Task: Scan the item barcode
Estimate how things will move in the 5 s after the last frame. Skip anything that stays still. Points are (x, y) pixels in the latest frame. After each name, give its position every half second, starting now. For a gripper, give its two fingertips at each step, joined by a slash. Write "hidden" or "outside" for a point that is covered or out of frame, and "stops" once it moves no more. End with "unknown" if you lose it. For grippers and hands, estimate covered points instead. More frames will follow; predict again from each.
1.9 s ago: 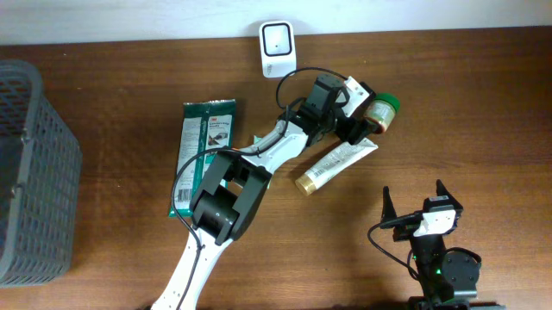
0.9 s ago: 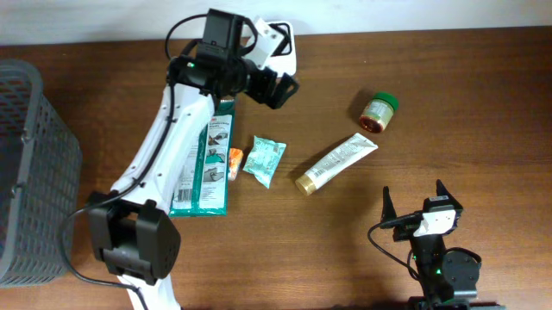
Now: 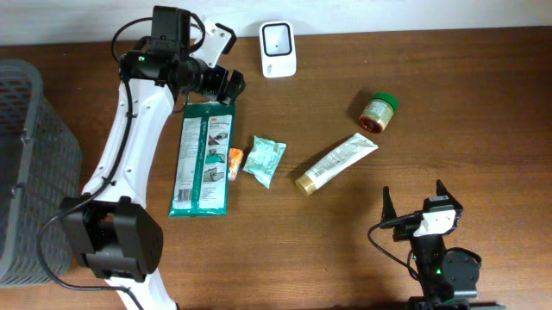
white tube with gold cap: (337, 164) (337, 164) (337, 164) (337, 164) (337, 164) (337, 164) (335, 163) (323, 165) (318, 174) (312, 183) (313, 175)
robot's left gripper: (208, 68)/(244, 86) (201, 74)/(238, 91) (177, 71)/(216, 86) stops
robot's right gripper: (384, 188)/(430, 182) (383, 188)/(429, 182) (373, 188)/(416, 179) (360, 156)/(398, 154) (345, 166)/(363, 174) (350, 169)/(367, 183) (332, 163)/(350, 175) (319, 167)/(321, 168) (310, 156)/(329, 157) (281, 194)/(295, 194) (326, 205)/(341, 207)

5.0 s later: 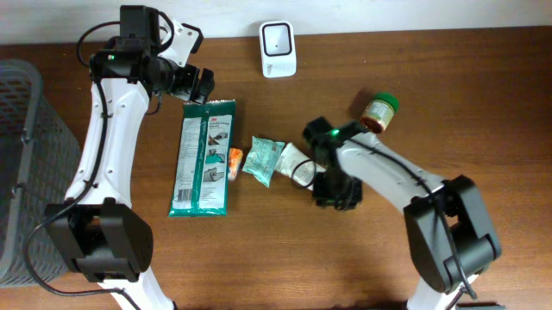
white tube with gold cap: (313, 175) (317, 170) (319, 170) (318, 170) (314, 172) (314, 171) (314, 171) (314, 171) (309, 170) (313, 137) (317, 120)
robot's right gripper: (326, 205)/(341, 207) (328, 153)/(342, 153) (321, 160)/(339, 161) (319, 178)/(320, 178) (306, 184)/(306, 184) (310, 172)/(312, 172) (317, 172)/(334, 173) (307, 179)/(321, 180) (309, 178)/(309, 178) (309, 143)/(310, 143) (314, 138)/(314, 138)

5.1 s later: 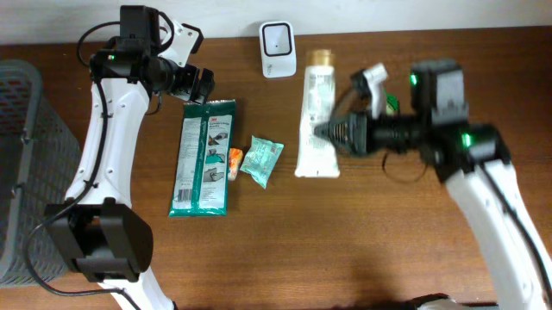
white tube with gold cap: (318, 117) (307, 45) (296, 32) (298, 38) (295, 41) (326, 34) (437, 99) (460, 139) (463, 148) (466, 154) (468, 159)
robot's right gripper: (314, 126)/(314, 126) (305, 52)/(305, 51) (305, 37)/(305, 37) (309, 48)/(309, 48) (302, 51)/(302, 51) (329, 52)/(330, 52) (447, 114)/(447, 114) (463, 142)/(463, 142) (446, 147)/(473, 162) (378, 82)/(411, 103) (372, 91)/(400, 111)

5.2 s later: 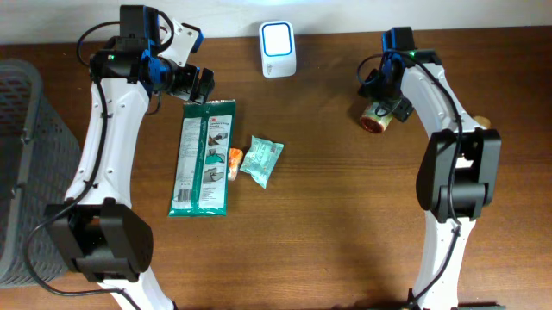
jar with green lid: (379, 113) (376, 112) (365, 111) (355, 111) (353, 110) (351, 110) (366, 85) hidden (330, 100) (338, 97) (339, 107)
robot's right gripper: (370, 96)/(396, 113) (370, 99)/(389, 108) (351, 94)/(369, 97) (332, 81)/(368, 88) (336, 100)/(367, 108) (341, 107)/(359, 111) (353, 77)/(374, 80) (316, 79)/(338, 77) (317, 100)/(339, 99) (328, 97)/(349, 93) (325, 117)/(359, 109)

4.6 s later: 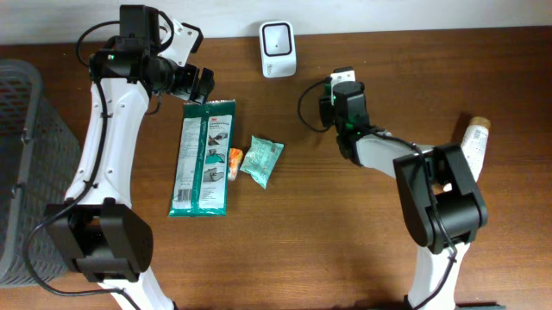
jar with green lid: (340, 96) (339, 109) hidden (342, 112) (341, 112) (341, 113) (343, 104) (350, 86) (353, 88) (352, 108) (354, 114)
robot's right gripper: (330, 98)/(351, 95) (324, 116)/(358, 108) (322, 87)/(362, 78) (322, 68)/(363, 56) (316, 98)/(350, 87) (324, 106)/(348, 99) (329, 103)/(343, 98) (338, 54)/(355, 48) (338, 86)/(355, 81) (339, 103)/(361, 101) (342, 108)/(371, 106)

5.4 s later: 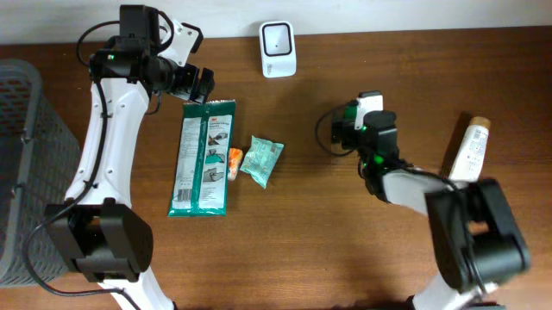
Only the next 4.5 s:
jar with green lid: (355, 119) (355, 121) (354, 123) (354, 123) (354, 123) (354, 123) (352, 126) (350, 128) (343, 139) (334, 153)
robot's right gripper: (337, 115)/(374, 111) (346, 101)/(390, 97) (337, 104)/(378, 103) (329, 85)/(366, 89) (338, 103)/(371, 109) (339, 112)/(370, 118) (346, 118)/(366, 121) (344, 129)/(361, 117) (335, 144)/(339, 126) (334, 162)/(340, 129)

